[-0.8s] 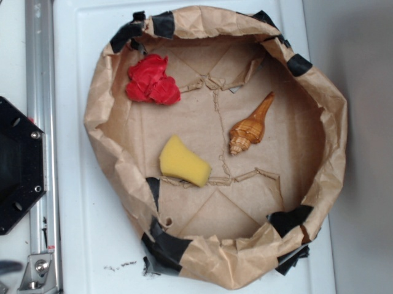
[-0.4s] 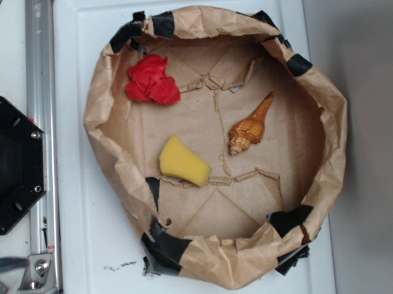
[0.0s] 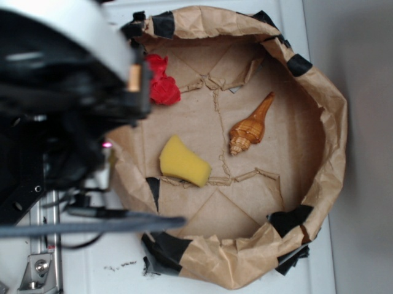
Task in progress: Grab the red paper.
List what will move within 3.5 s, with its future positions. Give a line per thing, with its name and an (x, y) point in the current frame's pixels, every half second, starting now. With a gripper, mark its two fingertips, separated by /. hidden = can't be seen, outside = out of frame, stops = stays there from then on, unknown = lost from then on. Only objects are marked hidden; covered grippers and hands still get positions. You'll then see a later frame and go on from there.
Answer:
crumpled red paper: (152, 81) (152, 81) hidden hidden hidden hidden (165, 85) (185, 105)
robot's right gripper: (105, 85)/(93, 171) (178, 66)/(153, 130) (182, 77)/(155, 131) (183, 76)/(155, 130) (189, 86)/(155, 123) (174, 86)/(152, 112) (208, 98)/(193, 119) (239, 130)/(225, 150)

